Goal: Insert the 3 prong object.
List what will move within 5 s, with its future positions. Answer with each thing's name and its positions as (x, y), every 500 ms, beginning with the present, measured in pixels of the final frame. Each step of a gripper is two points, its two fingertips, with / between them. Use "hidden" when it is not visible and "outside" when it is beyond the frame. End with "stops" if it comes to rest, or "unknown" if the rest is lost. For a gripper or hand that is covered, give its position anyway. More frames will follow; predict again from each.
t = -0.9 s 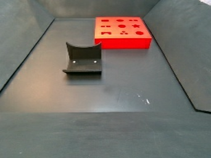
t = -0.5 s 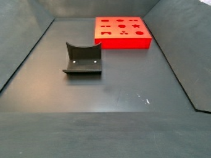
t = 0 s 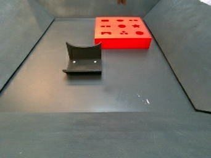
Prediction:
brown three-prong peg: (122, 1) (125, 8) (126, 11) (126, 16) (126, 18) (125, 18) (125, 18) (124, 20) (123, 24) (124, 25) (124, 26)
robot gripper: outside (119, 4)/(133, 4) (119, 9)/(133, 8) (119, 15)/(133, 14) (119, 17)/(133, 17) (119, 17)/(132, 17) (118, 18)/(131, 17) (117, 19)/(130, 19) (117, 25)/(129, 24) (117, 25)/(130, 24) (118, 27)/(130, 27)

